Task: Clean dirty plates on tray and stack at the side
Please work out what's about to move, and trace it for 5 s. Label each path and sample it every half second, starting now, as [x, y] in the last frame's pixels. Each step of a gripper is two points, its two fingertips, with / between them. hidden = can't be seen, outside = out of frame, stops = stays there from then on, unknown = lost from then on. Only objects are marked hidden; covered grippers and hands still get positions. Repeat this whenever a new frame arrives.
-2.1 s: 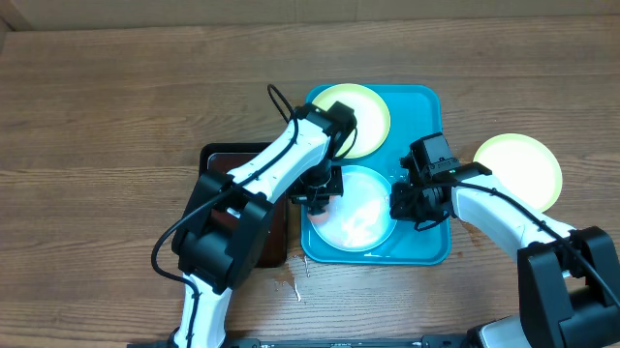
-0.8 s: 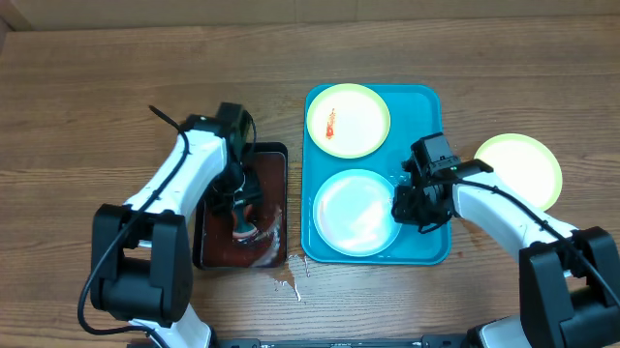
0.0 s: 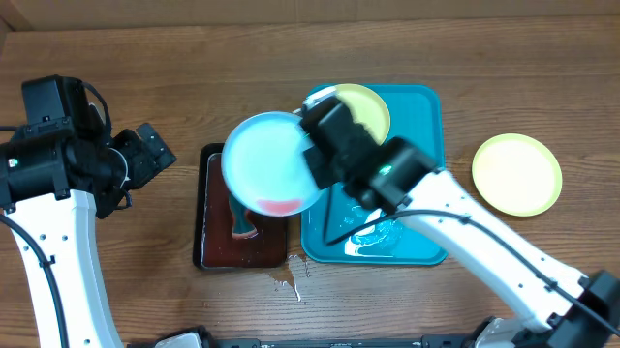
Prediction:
light blue plate: [274, 163] [253, 184] [250, 176] [260, 169] [262, 167] [262, 167] [258, 169] [247, 175] [414, 103] [502, 120] [517, 173]
robot's left gripper: [124, 191]/[167, 155] [115, 205]/[162, 167] stops
robot's right gripper: [326, 147]/[326, 147] [305, 163]/[305, 163] [296, 163]/[296, 163] [299, 159]/[299, 159] [300, 158]/[300, 158] [300, 158]/[300, 158] [300, 158]/[300, 158] [300, 168]/[300, 168] [465, 89]/[465, 89] [559, 182]/[559, 182] [533, 176]/[547, 196]

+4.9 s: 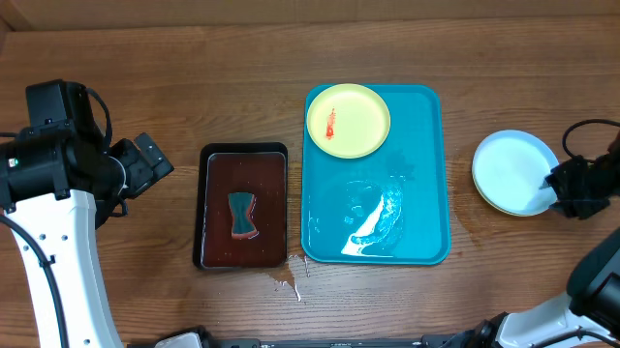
yellow plate: [348, 121] [348, 121] [348, 121] [349, 125] [353, 154] [358, 179] [359, 195] stops
green and orange sponge: [242, 215] [242, 215] [242, 215] [242, 215] [242, 215] [242, 215] [242, 215] [243, 216] [241, 214] [234, 203] [231, 197]
robot's left gripper: [114, 205]/[161, 167] [114, 205]/[161, 167] [114, 205]/[161, 167] [114, 205]/[161, 167] [114, 205]/[161, 167] [116, 204]/[163, 166] [173, 187]/[219, 167] [220, 218]/[251, 210] [241, 221]/[241, 220] [233, 200]/[233, 200] [228, 189]/[228, 189]
robot's right gripper: [540, 187]/[550, 205] [444, 119]/[468, 127] [388, 111]/[412, 112] [389, 128]/[389, 128] [415, 131]/[415, 131] [408, 182]/[409, 182] [397, 201]/[410, 204] [402, 173]/[416, 175] [406, 179]/[415, 180] [403, 189]/[416, 191] [396, 199]/[396, 199]

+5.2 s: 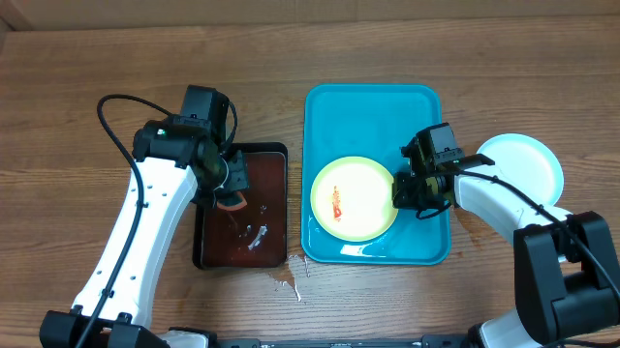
green and orange sponge: [231, 195] [235, 191] [238, 193] [301, 169] [342, 191] [332, 195] [352, 200] [330, 202] [361, 201] [347, 213] [324, 199]
robot's left gripper: [228, 188]/[229, 188] [231, 181]/[231, 181] [236, 185]/[236, 185] [311, 135]/[311, 135] [348, 192]/[348, 192] [330, 179]/[330, 179] [353, 203]/[354, 203] [319, 199]/[320, 199] [371, 200]/[371, 200] [344, 220]/[344, 220] [312, 201]/[312, 201]

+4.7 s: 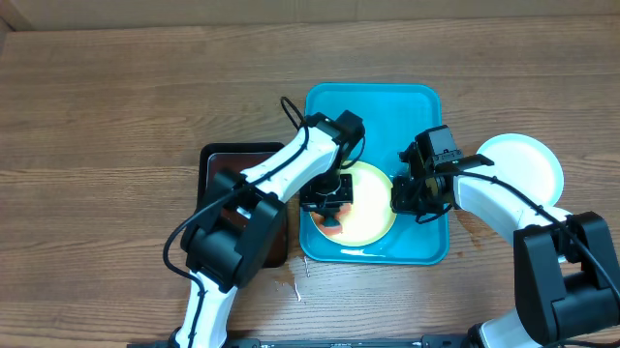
yellow plate: [353, 203] [352, 202] [353, 206] [351, 205] [351, 205] [351, 205] [330, 190] [304, 171] [278, 153] [263, 164] [253, 171]
green and orange sponge: [329, 213] [320, 189] [353, 201] [333, 211] [320, 199] [255, 183] [238, 189] [237, 201] [236, 213] stops
robot's left gripper: [327, 215]/[328, 215] [318, 183]/[318, 183] [371, 204]/[371, 204] [339, 218]/[340, 218] [314, 200]/[314, 200] [250, 167]/[251, 167] [226, 210]/[236, 208] [184, 181]/[223, 164] [126, 152]/[174, 118] [114, 165]/[164, 132] [113, 165]/[164, 132]
robot's right gripper: [394, 205]/[394, 205] [393, 206]/[393, 206] [394, 207]/[394, 207] [393, 207]/[393, 207] [392, 207]/[393, 207] [392, 207]/[393, 207] [393, 207]/[393, 207] [410, 188]/[410, 188] [330, 138]/[331, 138] [306, 158]/[306, 158] [292, 162]/[292, 162]

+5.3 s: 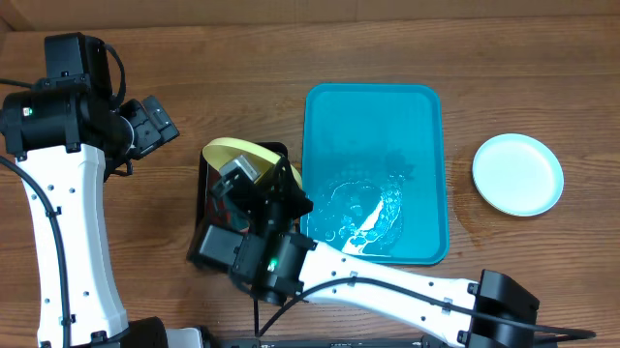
yellow plate: [252, 171] [249, 172] [247, 171] [257, 162] [268, 153] [369, 123] [517, 122] [518, 174] stops
robot's right gripper: [289, 164]/[289, 164] [286, 167]/[286, 167] [285, 167]/[285, 167] [286, 164]/[286, 164] [290, 160]/[290, 160] [401, 95]/[401, 95] [548, 176]/[548, 176] [533, 166]/[549, 196] [422, 158]/[460, 165] [407, 148]/[450, 135] [474, 181]/[535, 173]

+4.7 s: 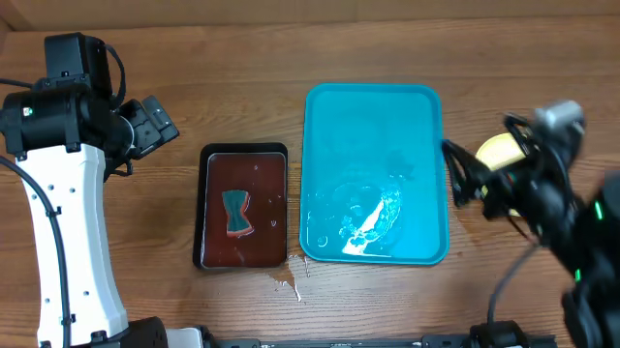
robot's left gripper: [113, 165]/[164, 132] [113, 165]/[164, 132] [113, 165]/[164, 132] [113, 165]/[164, 132] [113, 165]/[164, 132] [87, 140]/[152, 111] [145, 193]/[207, 194] [170, 194]/[226, 199] [180, 204]/[230, 205] stops
robot's right gripper: [448, 143]/[508, 122] [464, 197]/[520, 190] [452, 197]/[504, 189] stops

